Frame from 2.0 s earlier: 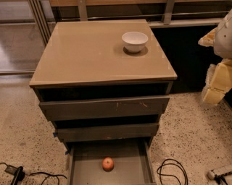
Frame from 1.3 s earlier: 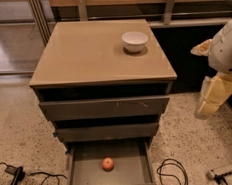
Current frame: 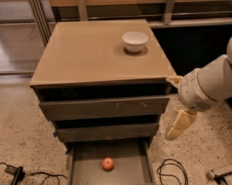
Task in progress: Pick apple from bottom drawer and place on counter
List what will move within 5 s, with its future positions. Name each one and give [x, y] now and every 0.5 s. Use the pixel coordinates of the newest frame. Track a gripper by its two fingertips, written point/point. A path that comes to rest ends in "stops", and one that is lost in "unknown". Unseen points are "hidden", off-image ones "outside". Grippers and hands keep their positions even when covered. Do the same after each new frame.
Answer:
robot gripper with yellow fingers: [166, 79]/[168, 138] [152, 94]/[154, 149] [137, 109]/[139, 160] [129, 121]/[131, 171] [125, 127]/[125, 174] [123, 129]/[122, 173] [120, 131]/[119, 174] [115, 135]/[113, 175] [112, 138]/[109, 177] [111, 140]/[110, 178] [110, 140]/[109, 177]

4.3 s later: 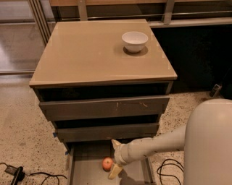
robot gripper with yellow fingers: [112, 140]/[110, 178] [110, 140]/[109, 177] [111, 140]/[110, 176] [113, 141]/[112, 176] [113, 146]/[112, 180] [114, 150]/[111, 183] [112, 152]/[109, 183] [110, 153]/[106, 180] [109, 157]/[105, 176] [108, 159]/[104, 174] [107, 159]/[104, 174]

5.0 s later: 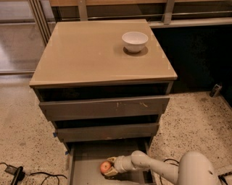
red apple: [106, 168] [106, 168] [107, 167] [109, 166] [112, 160] [116, 151] [119, 145] [120, 140] [121, 129] [121, 116] [123, 108]
robot gripper with yellow fingers: [107, 159]/[104, 174] [107, 160]/[104, 174] [108, 159]/[105, 174] [109, 157]/[107, 174] [112, 151]/[111, 168] [116, 141]/[115, 159] [119, 135]/[118, 154] [120, 130]/[119, 150] [120, 117]/[119, 139] [121, 104]/[120, 127] [123, 95]/[121, 120]

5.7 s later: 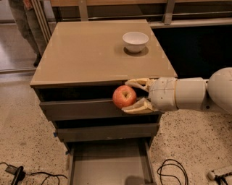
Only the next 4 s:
red apple: [124, 97] [113, 80] [102, 62] [94, 51] [95, 54] [95, 57] stops
robot gripper with yellow fingers: [125, 83]/[122, 109] [113, 65]/[112, 91] [101, 48]/[102, 73] [92, 37]/[95, 61] [92, 41]/[95, 63] [91, 44]/[96, 65] [92, 47]/[96, 66] stops

